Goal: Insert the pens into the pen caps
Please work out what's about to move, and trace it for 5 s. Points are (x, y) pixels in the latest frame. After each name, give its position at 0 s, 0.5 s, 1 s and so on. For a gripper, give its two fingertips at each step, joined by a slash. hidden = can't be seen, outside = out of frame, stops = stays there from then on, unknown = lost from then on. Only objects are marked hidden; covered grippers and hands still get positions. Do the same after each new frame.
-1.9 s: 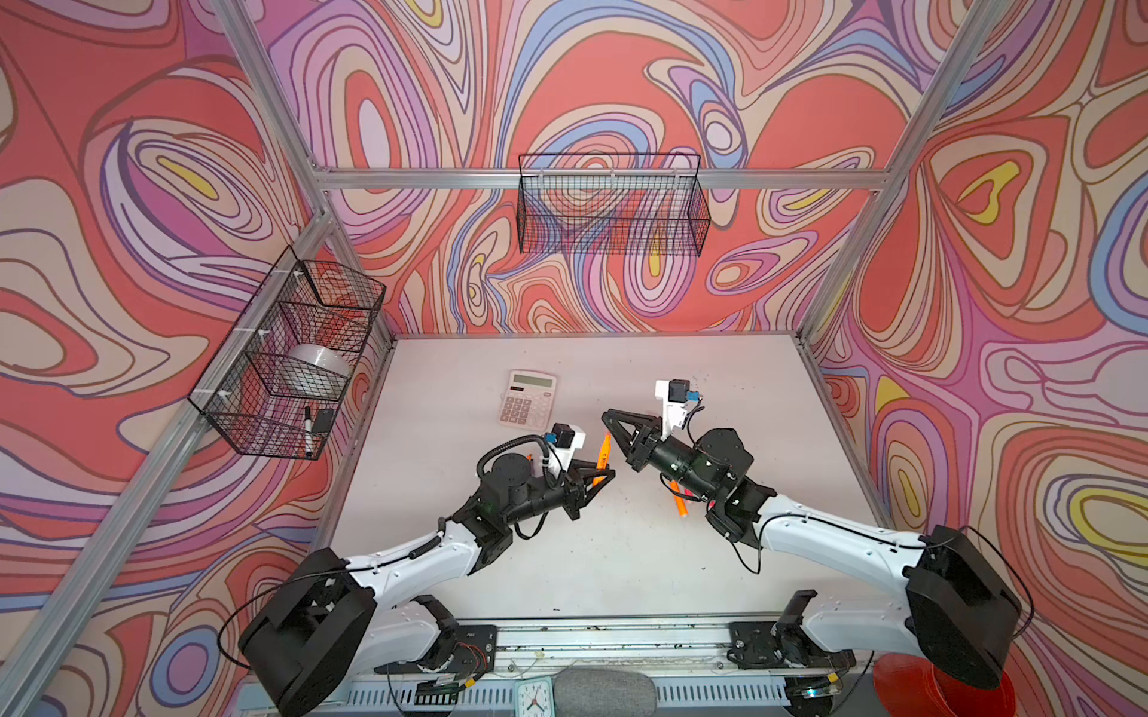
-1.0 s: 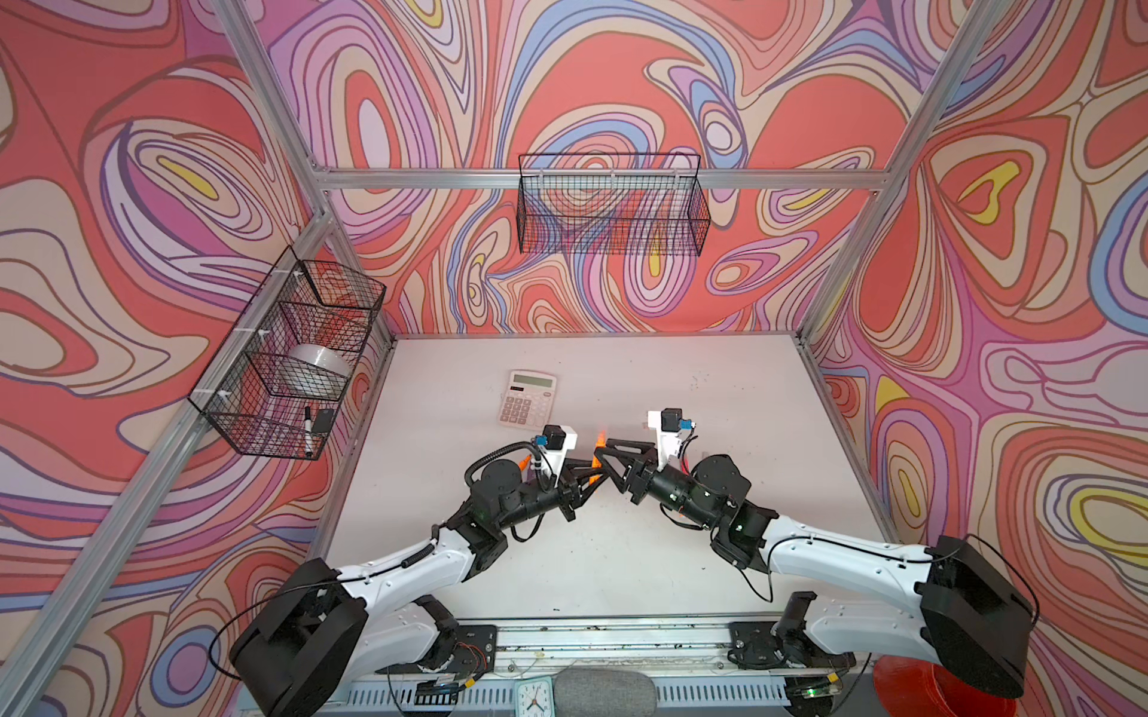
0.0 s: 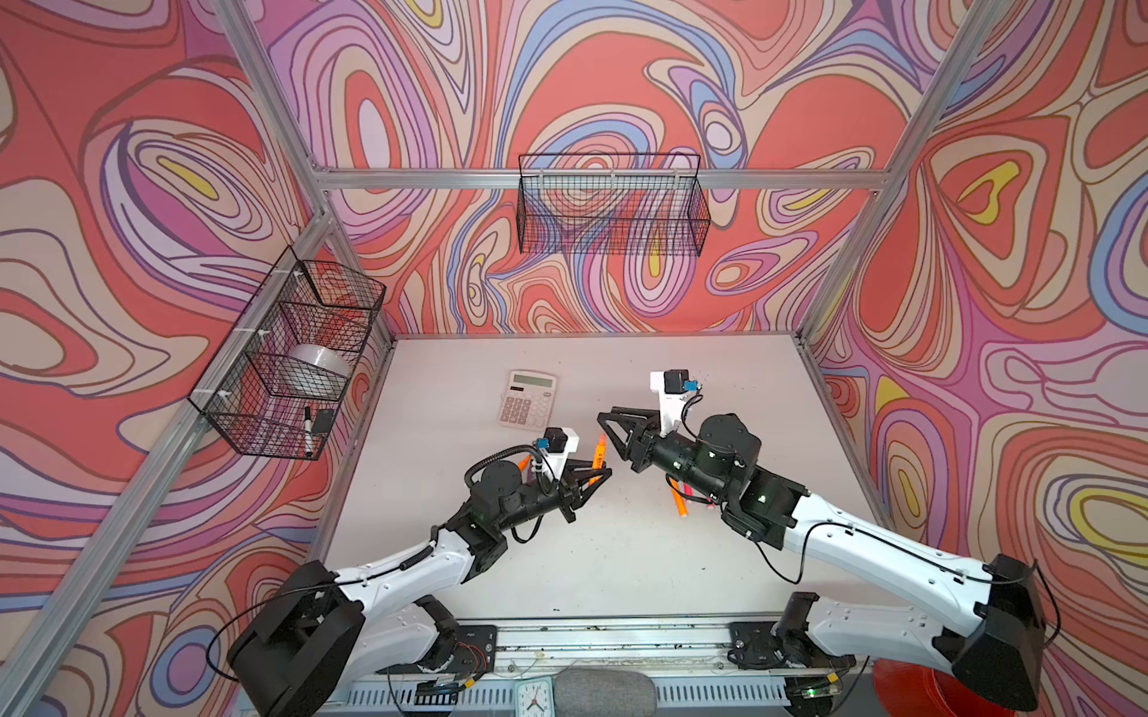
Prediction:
orange highlighter pen: (599, 457) (597, 459) (597, 459) (598, 458) (600, 448) (602, 436) (594, 436) (592, 452) (627, 482) (656, 509) (667, 507)
robot's left gripper: (606, 467)/(610, 471) (606, 467)/(609, 471) (606, 467)/(609, 471) (605, 467)/(608, 471) (607, 446)/(612, 451) (609, 429)/(614, 435) (605, 435)/(609, 440) (533, 441)/(571, 450) (486, 454)/(529, 448) (484, 455)/(529, 446) (483, 447)/(527, 432)
robot's right gripper: (599, 415)/(611, 411) (595, 425)/(603, 422) (591, 422)/(600, 419) (592, 424)/(595, 422) (598, 411)/(601, 410) (601, 400)/(605, 398) (601, 401)/(604, 400) (613, 419)/(617, 418) (622, 444)/(625, 443) (640, 473)/(643, 472) (649, 475)/(653, 474)

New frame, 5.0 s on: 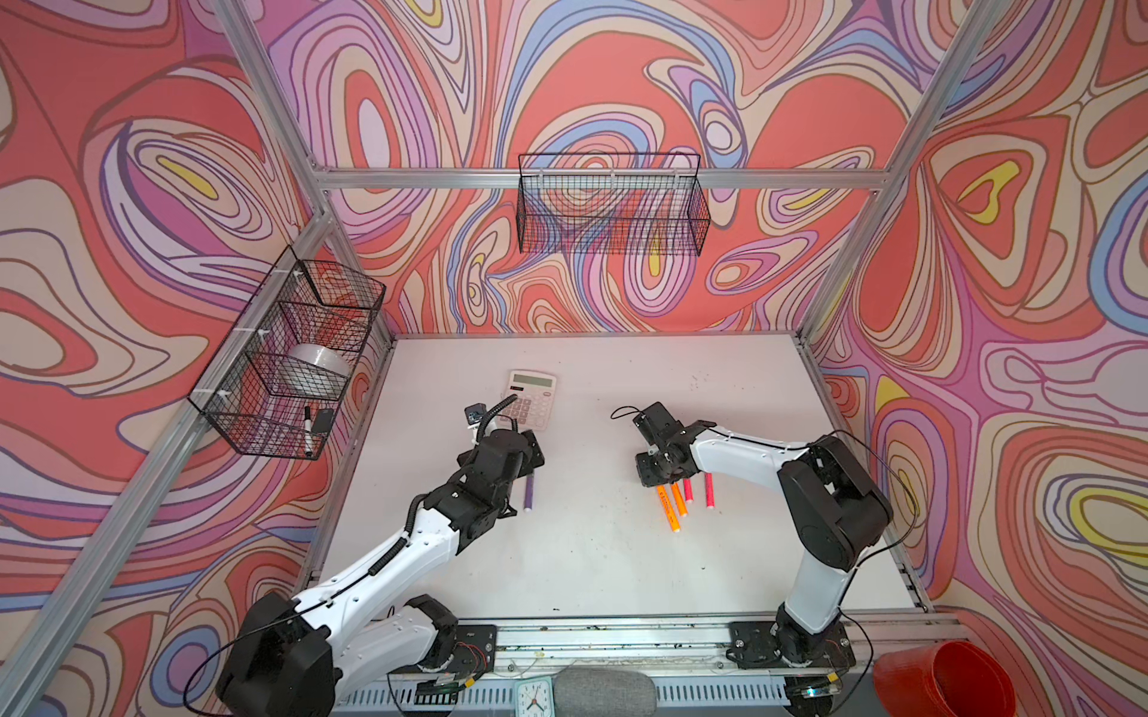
purple highlighter pen: (529, 491) (529, 491) hidden hidden hidden hidden hidden (612, 450) (609, 450) stops
robot's left gripper: (485, 448)/(529, 433) (498, 465)/(542, 454) (518, 488)/(548, 483) (525, 490)/(543, 486) (529, 494)/(537, 492) (538, 492)/(543, 491) (574, 455)/(578, 454) (607, 457)/(610, 459) (614, 459)/(617, 461) stops
robot's right gripper: (649, 475)/(654, 474) (645, 463)/(664, 460) (650, 456)/(669, 453) (651, 453)/(670, 450) (652, 450)/(671, 447) (657, 450)/(677, 447) (661, 401)/(679, 402) (623, 427)/(635, 427) (608, 437)/(618, 435) (609, 439)/(611, 438) (591, 446)/(594, 445)

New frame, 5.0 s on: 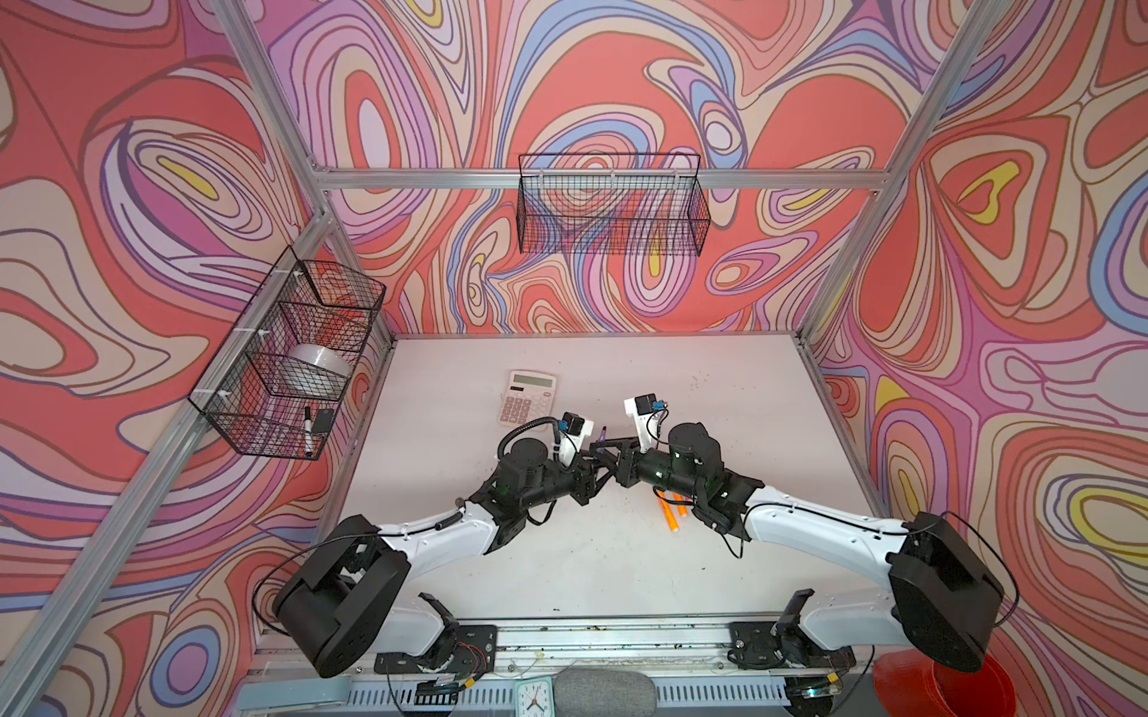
purple highlighter pen: (601, 452) (603, 450) (605, 448) (554, 450) (565, 441) stops
robot's left gripper: (611, 459)/(619, 465) (610, 458)/(618, 464) (610, 459)/(613, 462) (562, 459)/(567, 460) (573, 451)/(577, 453) stops
robot's right gripper: (591, 446)/(594, 445) (597, 443)/(601, 442) (593, 446)/(608, 441) (635, 424)/(658, 426) (639, 430)/(663, 435) (630, 423)/(653, 428) (628, 416)/(649, 419) (635, 412)/(648, 414) stops

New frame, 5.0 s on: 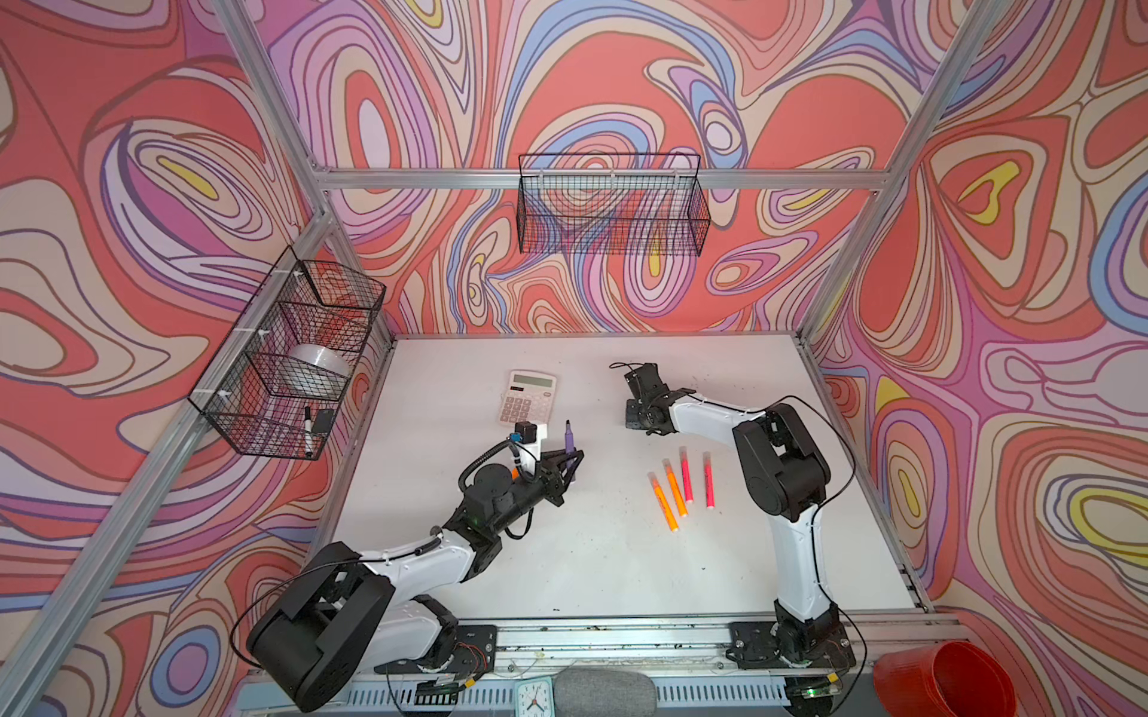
purple highlighter pen: (569, 441) (569, 441) (569, 441) (570, 441) (578, 437) (587, 446) (597, 454) stops
translucent pen cap: hidden hidden hidden hidden hidden (651, 400) (617, 402) (601, 409) (599, 414) (596, 424) (596, 433)
robot's left gripper: (577, 452)/(581, 454) (578, 452)/(582, 454) (578, 452)/(582, 454) (579, 453)/(583, 455) (586, 449)/(590, 451) (595, 458)/(599, 461) (606, 463)/(609, 467) stops
robot's right gripper: (638, 417)/(645, 417) (640, 420)/(648, 420) (640, 420)/(648, 420) (640, 416)/(644, 417) (651, 430)/(655, 430) (648, 393)/(652, 393) (610, 397)/(613, 396) (598, 402)/(600, 401) (596, 410)/(598, 409) (595, 418)/(597, 417) (595, 430)/(598, 428)

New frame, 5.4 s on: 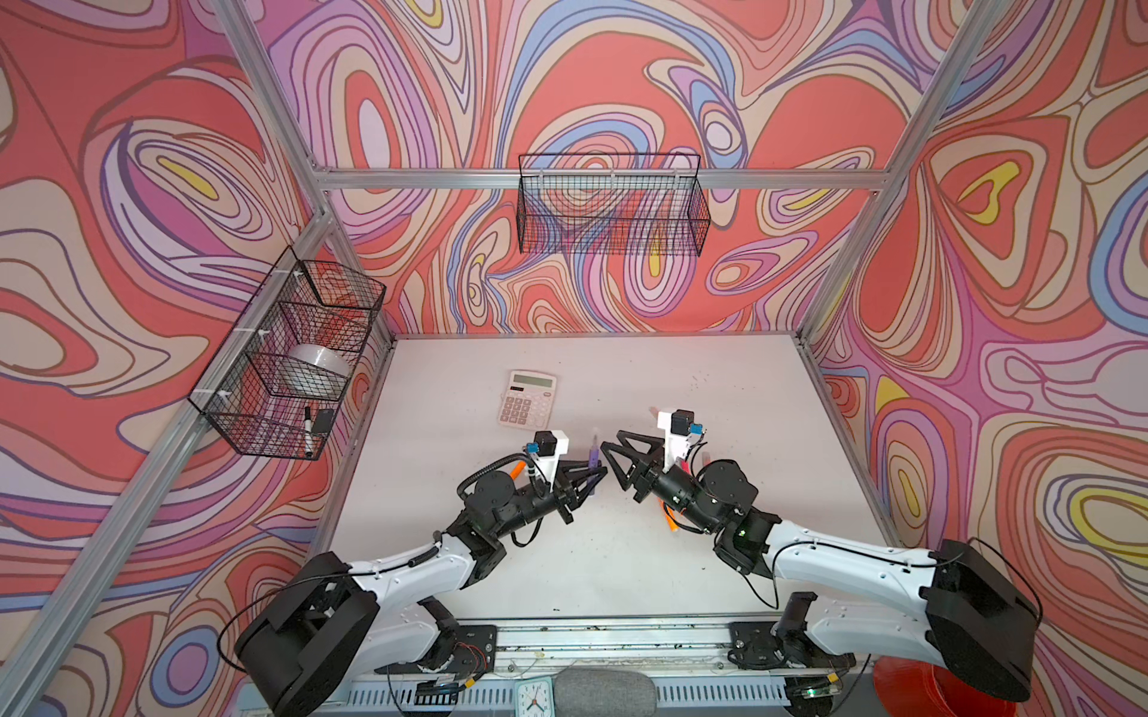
purple highlighter pen: (592, 461) (592, 461) (592, 461) (592, 461) (591, 461) (603, 452) (603, 448) (605, 443) (596, 432) (594, 436) (599, 470)
translucent pen cap: (596, 441) (596, 441) (596, 439) (596, 439) (593, 439) (608, 430) (612, 427) (615, 423) hidden hidden (610, 450)
robot's left gripper: (602, 466)/(606, 470) (602, 466)/(606, 470) (602, 466)/(605, 470) (602, 466)/(605, 470) (600, 465)/(604, 469) (611, 450)/(614, 455) (608, 445)/(612, 450) (611, 439)/(615, 444) (604, 428)/(608, 433) (602, 434)/(606, 439) (543, 424)/(573, 447)
robot's right gripper: (603, 444)/(617, 435) (594, 421)/(605, 414) (587, 426)/(589, 424) (584, 427)/(589, 424) (584, 428)/(587, 426) (600, 419)/(603, 417) (606, 418)/(609, 416) (608, 414)/(611, 412) (593, 403)/(597, 402) (596, 407)/(600, 406) (605, 438)/(609, 437)

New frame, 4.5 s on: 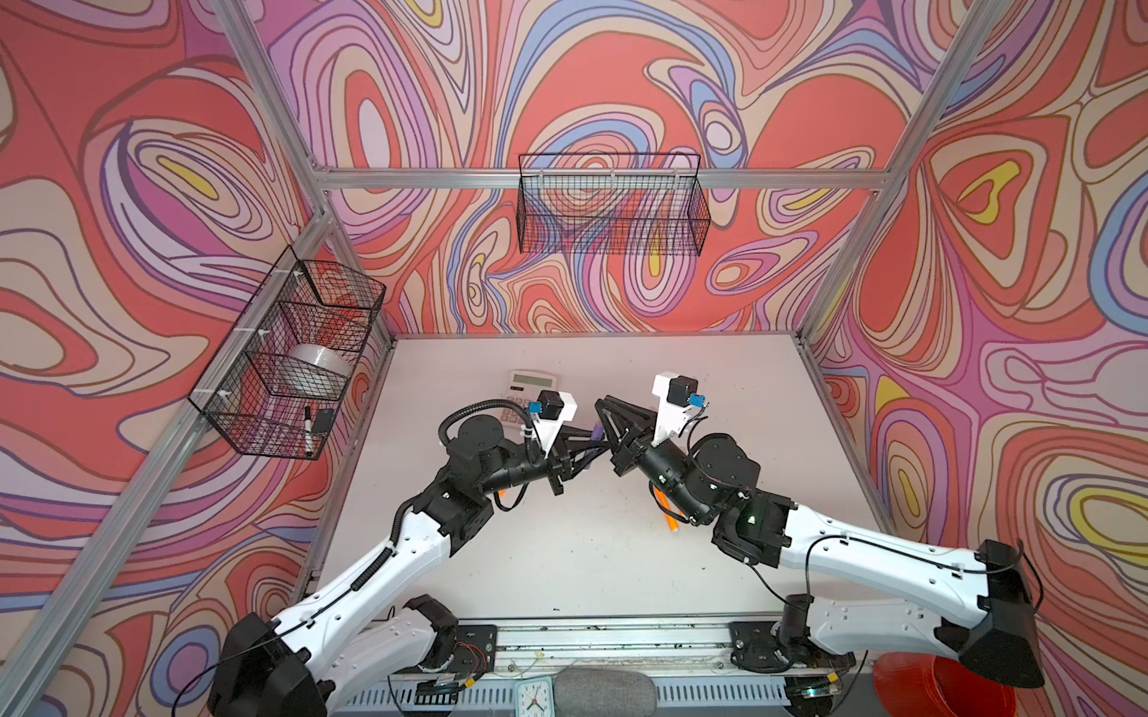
purple highlighter pen: (594, 436) (599, 470) (624, 493) (645, 523) stops
translucent pen cap: hidden (610, 450) hidden hidden hidden (633, 491) stops
orange highlighter pen: (520, 471) (520, 471) (520, 471) hidden hidden hidden hidden hidden hidden hidden (554, 409)
robot's left gripper: (602, 434)/(606, 439) (543, 424)/(573, 447) (476, 457)/(520, 452) (482, 455)/(527, 453) (489, 456)/(533, 456) (484, 468)/(528, 468) (494, 483)/(530, 484) (509, 486)/(532, 488) (520, 487)/(532, 488) (526, 484)/(530, 485) (545, 446)/(549, 445)
robot's right gripper: (596, 407)/(600, 406) (605, 438)/(609, 437) (617, 467)/(621, 466) (628, 495)/(632, 494) (627, 487)/(630, 485) (627, 479)/(645, 472) (635, 468)/(655, 462) (636, 463)/(656, 457) (636, 463)/(656, 457) (636, 463)/(657, 457) (626, 427)/(647, 426)

